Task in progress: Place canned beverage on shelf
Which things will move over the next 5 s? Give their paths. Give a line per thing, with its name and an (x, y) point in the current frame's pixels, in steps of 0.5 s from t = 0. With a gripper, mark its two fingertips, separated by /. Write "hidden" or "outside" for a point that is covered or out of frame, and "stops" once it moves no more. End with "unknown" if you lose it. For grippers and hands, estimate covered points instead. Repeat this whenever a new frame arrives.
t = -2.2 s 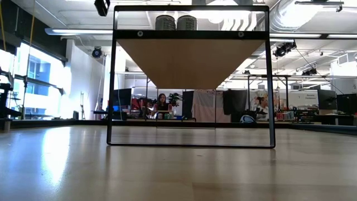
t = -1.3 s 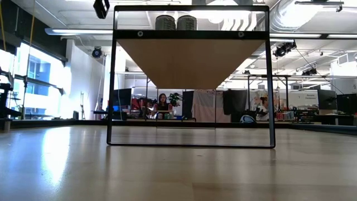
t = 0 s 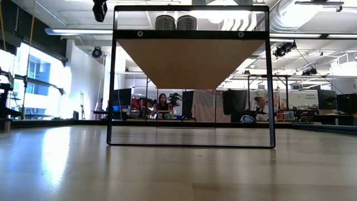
tall silver beverage can with blue lettering: hidden hidden hidden hidden hidden hidden (186, 4) (195, 9) (195, 10) (205, 12) (213, 12)
robot's left gripper: outside outside outside outside outside outside outside outside (174, 8)/outside (180, 22)/(181, 20) (192, 33)/(192, 33)
robot's right gripper: outside outside outside outside outside outside outside outside/(216, 2) outside/(216, 3) outside/(221, 11) outside/(224, 13)

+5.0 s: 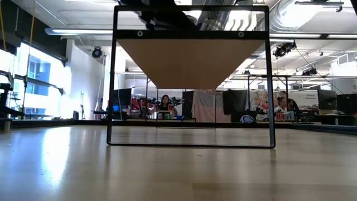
robot's left gripper: (192, 33)/(192, 33) (193, 35)/(193, 35) (180, 31)/(180, 31) (160, 17)/(160, 17) (130, 13)/(130, 13) outside outside outside outside outside outside
robot's right gripper: outside/(224, 13) outside/(219, 12) outside/(222, 11) outside outside outside outside outside outside outside/(202, 4) outside/(202, 2)

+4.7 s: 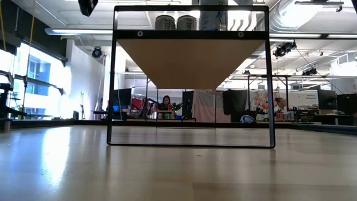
robot's right gripper: outside/(202, 4) outside/(204, 0) outside/(206, 8) (208, 3)/(213, 16) (208, 1)/(213, 15) outside/(211, 15) outside/(209, 14) outside/(208, 14) outside/(207, 14) stops

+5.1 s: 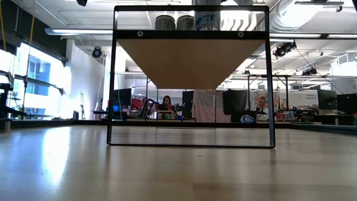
tall silver beverage can with blue lettering: (208, 9) (208, 9) (208, 9) (208, 9) (207, 9) (204, 9) (201, 9) (201, 9) (201, 9) (196, 11) (196, 12)
robot's right gripper: outside/(204, 15) outside/(196, 11) outside outside/(196, 7) outside/(187, 3) outside/(185, 1) outside/(183, 0) outside/(187, 5) outside/(190, 4) (194, 5)/(190, 13) (190, 4)/(194, 14)

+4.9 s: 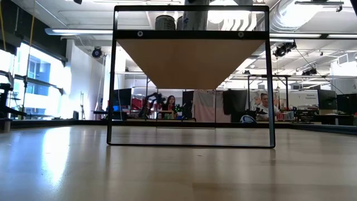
robot's right gripper: (191, 4)/(193, 13) (193, 5)/(195, 15) (192, 4)/(196, 15) (192, 3)/(196, 15) (192, 3)/(196, 15) (192, 3)/(196, 15) (191, 0)/(197, 16) outside/(192, 14) outside outside outside

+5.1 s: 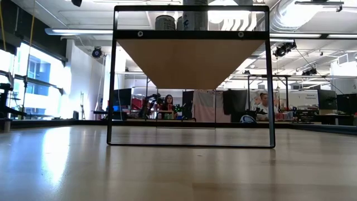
tall silver beverage can with blue lettering: (195, 14) (195, 14) (195, 14) (195, 14) (194, 15) (190, 16) (186, 18) (181, 21) (178, 23) (173, 25) (172, 26)
robot's right gripper: outside (232, 3)/(233, 9) (219, 4)/(219, 4) (208, 19)/(208, 19) (210, 23)/(210, 23) (204, 23)/(204, 23) (194, 23)/(194, 23) (189, 30)/(189, 30) (190, 35)/(190, 35) (186, 33)/(186, 33) (185, 29)/(185, 29)

